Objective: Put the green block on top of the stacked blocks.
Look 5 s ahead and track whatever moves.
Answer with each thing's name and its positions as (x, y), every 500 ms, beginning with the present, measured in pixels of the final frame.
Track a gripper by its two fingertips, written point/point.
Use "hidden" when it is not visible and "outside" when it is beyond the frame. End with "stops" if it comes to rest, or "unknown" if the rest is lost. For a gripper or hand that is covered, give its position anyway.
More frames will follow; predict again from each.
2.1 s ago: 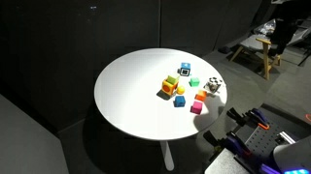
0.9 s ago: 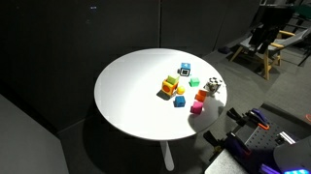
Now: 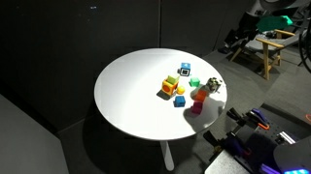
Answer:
gripper: (241, 49)/(227, 52) (238, 51)/(224, 54) (235, 52)/(222, 55) (235, 52)/(222, 56) (231, 58)/(218, 62) (221, 63)/(209, 67) (213, 67)/(201, 70) (208, 70)/(196, 72) (205, 74)/(194, 76) (203, 76)/(192, 78) (203, 76)/(192, 78)

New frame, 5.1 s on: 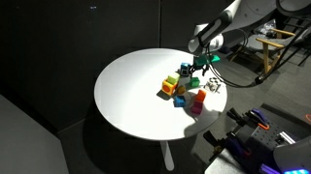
green block: (194, 82) (194, 82) (194, 82) (194, 82) (195, 82) (195, 81) (196, 78) (195, 73) (192, 68) (191, 65) (189, 64)
gripper: (203, 76)/(192, 78) (201, 77)/(190, 79) (199, 77)/(189, 79) (200, 78)/(189, 81) (199, 80)/(191, 82) (199, 80)/(193, 82) (199, 76)/(193, 78) (198, 72)/(192, 74) (196, 67)/(189, 68) (194, 63)/(188, 66) (192, 62)/(186, 65)

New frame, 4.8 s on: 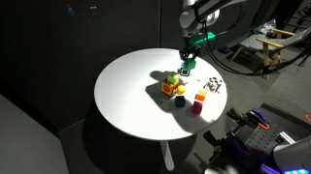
green block: (190, 64) (187, 64) (187, 64) (187, 64) (187, 65) (185, 65) (183, 64) (180, 64) (177, 66) (174, 67) (172, 69)
gripper: (193, 63)/(187, 65) (191, 63)/(185, 65) (190, 62)/(184, 65) (190, 62)/(184, 65) (190, 63)/(184, 66) (189, 63)/(183, 66) (187, 62)/(181, 64) (183, 63)/(177, 65) (179, 64)/(174, 67) (178, 65)/(172, 68) (176, 67)/(170, 70)

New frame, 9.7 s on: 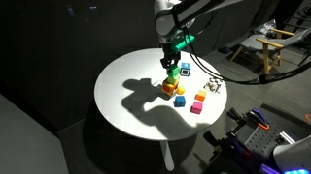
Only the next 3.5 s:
gripper: (176, 68)/(171, 72) (179, 67)/(169, 74) (178, 66)/(169, 73) (176, 58)/(166, 66) (176, 56)/(165, 63) (185, 57)/(172, 64) (193, 57)/(180, 64) (199, 54)/(184, 61)

